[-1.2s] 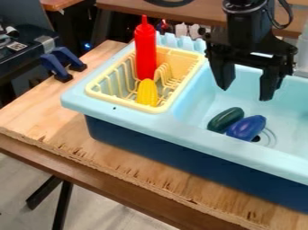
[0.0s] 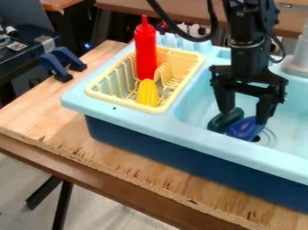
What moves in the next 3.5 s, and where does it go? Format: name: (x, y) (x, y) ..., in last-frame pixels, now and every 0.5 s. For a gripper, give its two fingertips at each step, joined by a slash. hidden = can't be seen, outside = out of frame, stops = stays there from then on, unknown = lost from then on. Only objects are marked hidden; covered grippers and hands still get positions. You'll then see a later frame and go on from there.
purple toy eggplant: (245, 129) (245, 129) (251, 131) (269, 134) (287, 137) (296, 141) (298, 145) (294, 140)
black robot gripper: (227, 114)/(260, 125) (228, 122)/(261, 134) (239, 132)/(262, 140) (256, 134)/(280, 143) (274, 137)/(298, 145) (281, 143)/(306, 151) (282, 151)/(306, 158) (273, 129)/(306, 134)

